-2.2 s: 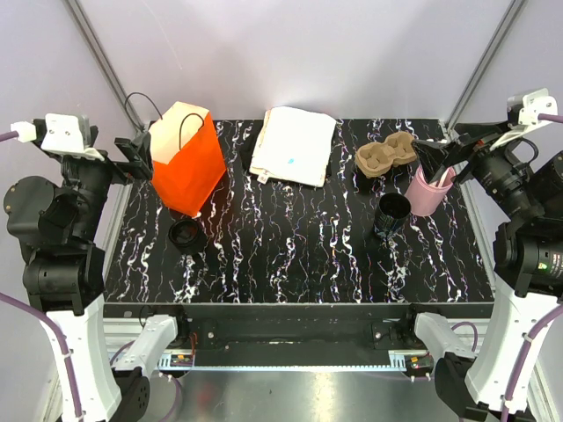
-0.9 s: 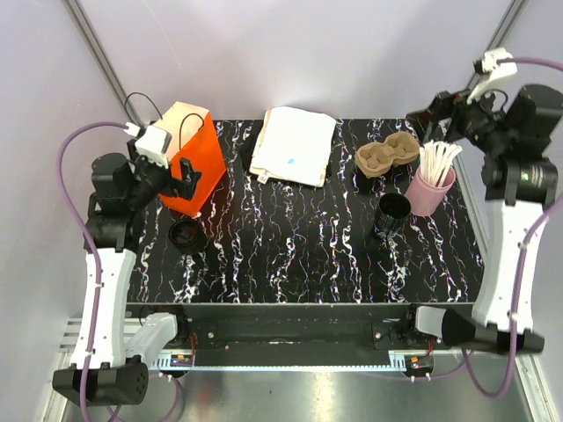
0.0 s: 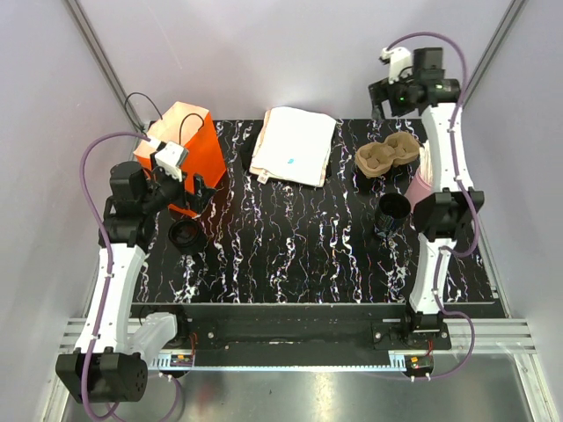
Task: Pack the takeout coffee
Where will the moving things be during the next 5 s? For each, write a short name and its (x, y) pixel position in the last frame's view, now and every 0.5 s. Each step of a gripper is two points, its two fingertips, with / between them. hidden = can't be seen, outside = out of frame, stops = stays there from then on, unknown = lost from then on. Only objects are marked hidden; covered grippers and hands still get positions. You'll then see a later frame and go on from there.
brown pulp cup carrier: (387, 153) (387, 153) (387, 153) (387, 153) (387, 153) (387, 153) (387, 153) (387, 151) (387, 142) (379, 138) (376, 145)
robot's right gripper: (374, 116)/(400, 104) (371, 135)/(395, 123) (374, 146)/(395, 135) (379, 151)/(398, 143) (379, 155)/(396, 148) (381, 157)/(394, 152) (385, 156)/(394, 152) (385, 155)/(393, 152) (387, 143)/(396, 140) (373, 145)/(382, 141) (374, 150)/(383, 146)

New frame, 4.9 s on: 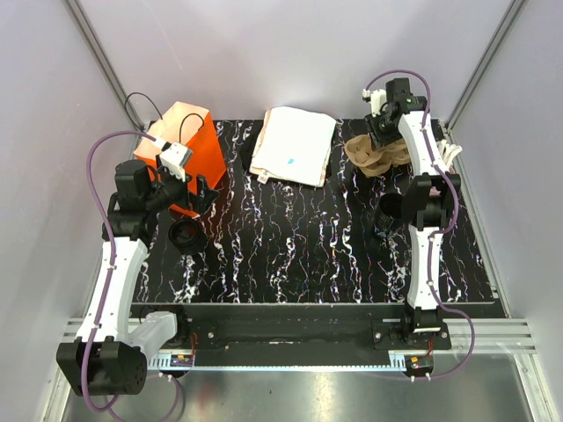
brown pulp cup carrier: (376, 144) (376, 147) (376, 147) (376, 148) (376, 148) (376, 148) (375, 149) (351, 166) (333, 198) (321, 222) (322, 225)
robot's right gripper: (374, 149)/(383, 145) (371, 152)/(387, 146) (370, 145)/(393, 134) (369, 151)/(391, 140) (370, 151)/(388, 142) (370, 153)/(384, 147) (372, 154)/(381, 150) (346, 170)/(354, 164) (325, 214)/(332, 206) (319, 224)/(327, 215) (317, 230)/(329, 217)

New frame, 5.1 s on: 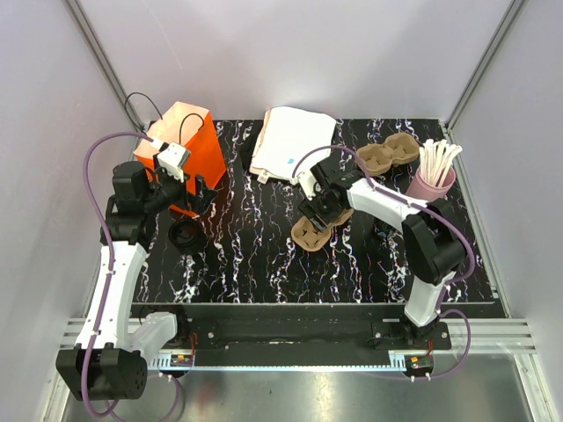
orange paper bag: (184, 158) (184, 158) (184, 158) (184, 158) (184, 158) (184, 158) (184, 158) (189, 158) (194, 157) (218, 159) (250, 162)
brown pulp cup carrier: (322, 225) (322, 225) (322, 225) (322, 225) (323, 211) (324, 193) (326, 177) (332, 167) (339, 158) (351, 143) (366, 127)
robot's left gripper: (190, 176)/(217, 191) (190, 176)/(216, 190) (190, 176)/(216, 190) (190, 176)/(216, 190) (190, 176)/(216, 190) (177, 163)/(207, 177) (168, 142)/(199, 158) (181, 147)/(196, 156) (196, 151)/(196, 151) (219, 149)/(219, 149) (253, 164)/(253, 164)
robot's right gripper: (317, 229)/(329, 216) (318, 231)/(329, 218) (319, 232)/(329, 220) (319, 228)/(328, 218) (320, 227)/(327, 219) (320, 203)/(328, 194) (323, 178)/(332, 170) (330, 163)/(340, 154) (333, 159)/(343, 149) (341, 148)/(352, 138) (361, 130)/(374, 121)

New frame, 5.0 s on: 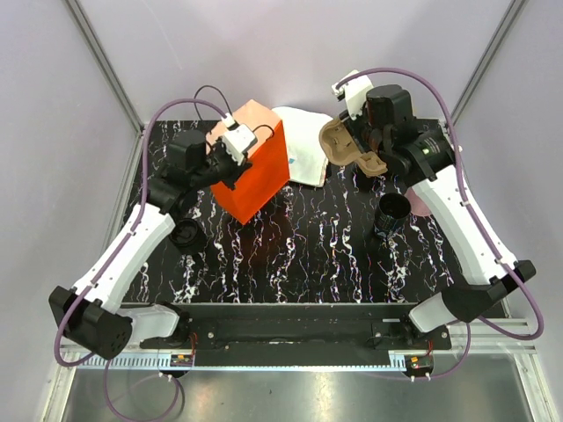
orange paper bag: (250, 162) (273, 194) (279, 194) (280, 193) (280, 193) (280, 193) (280, 193) (278, 197) (277, 201) (276, 205) (277, 212)
brown pulp cup carrier: (366, 127) (372, 121) (372, 121) (352, 121) (326, 125) (293, 150) (285, 162) (282, 169) (279, 176) (277, 184) (278, 192)
robot's left gripper: (252, 163)/(252, 163) (278, 186)/(278, 186) (284, 184)/(299, 197) (277, 166)/(301, 190) (209, 122)/(244, 138) (212, 125)/(242, 137) (219, 126)/(248, 138) (225, 131)/(248, 140) (231, 135)/(245, 140) (236, 136)/(241, 138) (238, 145)/(240, 146)
robot's right gripper: (360, 131)/(373, 122) (366, 126)/(379, 117) (366, 126)/(379, 117) (359, 118)/(372, 109) (323, 126)/(335, 117) (290, 152)/(299, 141) (284, 167)/(291, 156) (283, 175)/(290, 163) (279, 186)/(286, 175) (276, 193)/(282, 182) (277, 203)/(283, 193)

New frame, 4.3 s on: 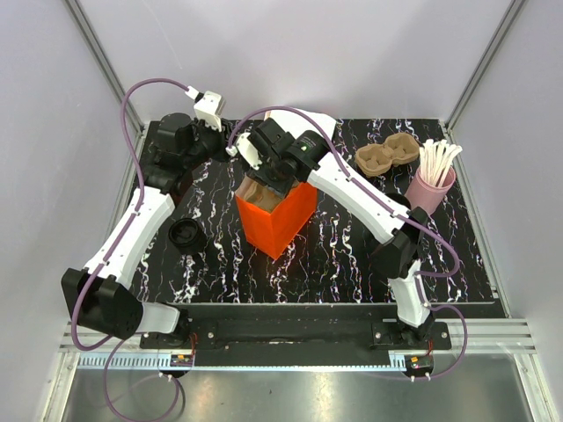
orange paper bag: (276, 203) (277, 210) (278, 217) (282, 220) (284, 220) (285, 219) stops
brown pulp cup carrier: (277, 181) (278, 190) (278, 198) (281, 205) (283, 211) (285, 215) stops
robot's left gripper: (235, 136)/(242, 138) (238, 143)/(240, 143) (243, 151)/(244, 152) (247, 160)/(248, 160) (247, 160)/(248, 160) stops
robot's right gripper: (276, 190)/(283, 179) (276, 201)/(282, 190) (279, 211)/(285, 201) (283, 221)/(289, 212) (282, 224)/(291, 209) (278, 223)/(292, 201) (275, 197)/(291, 168) (298, 195)/(312, 160) (315, 217)/(325, 180) (316, 228)/(321, 193) (315, 232)/(318, 196)

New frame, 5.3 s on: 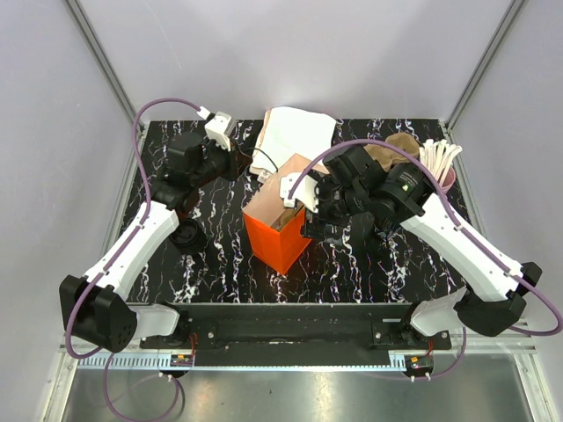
orange paper bag: (286, 215) (286, 215) (286, 215) (286, 215) (287, 218) (288, 210) (293, 224) (287, 217) (277, 198) (260, 174) (240, 157)
brown pulp cup carrier: (286, 218) (286, 218) (286, 218) (286, 218) hidden (289, 215) hidden (287, 222) (274, 207) (251, 185) (233, 168)
robot's left gripper: (249, 157)/(252, 159) (249, 153)/(252, 154) (257, 150)/(259, 151) (268, 154)/(268, 154) (273, 150)/(273, 150) (276, 140)/(276, 140) (280, 157)/(280, 157) (275, 147)/(275, 147) (262, 138)/(262, 138) (250, 120)/(250, 120) (213, 89)/(213, 89)
robot's right gripper: (313, 236)/(315, 200) (312, 236)/(313, 204) (312, 218)/(314, 187) (315, 209)/(316, 190) (314, 190)/(314, 190) (314, 180)/(314, 180) (314, 199)/(319, 172) (315, 199)/(324, 161) (320, 190)/(333, 150) (322, 175)/(341, 137) (325, 165)/(348, 128)

